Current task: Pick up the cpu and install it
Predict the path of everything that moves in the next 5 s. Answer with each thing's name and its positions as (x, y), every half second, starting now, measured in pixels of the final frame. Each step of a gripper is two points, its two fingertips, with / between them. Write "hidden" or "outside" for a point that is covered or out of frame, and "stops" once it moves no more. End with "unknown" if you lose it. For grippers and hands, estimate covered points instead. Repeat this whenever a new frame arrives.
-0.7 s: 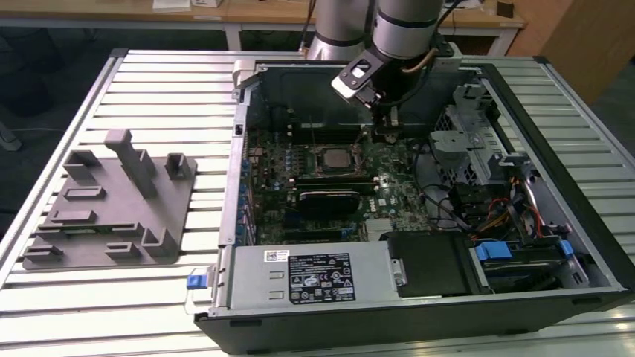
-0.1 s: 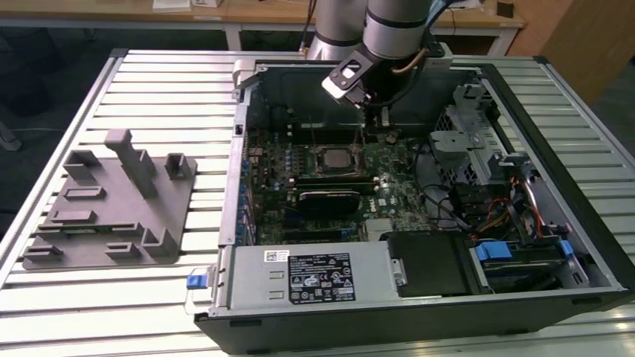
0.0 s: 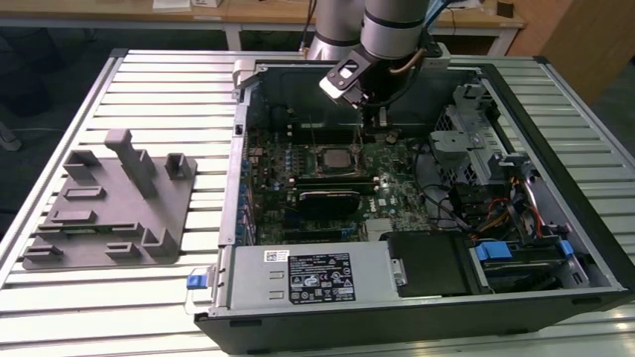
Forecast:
gripper: (367, 141)/(367, 141) (365, 142)/(365, 141) (365, 142)/(365, 141) (364, 142)/(363, 142) (363, 142)/(363, 142) (358, 143)/(358, 143) (354, 144)/(354, 144) (352, 147)/(352, 146) (349, 149)/(349, 149) (343, 150)/(343, 150) (341, 150)/(341, 150)

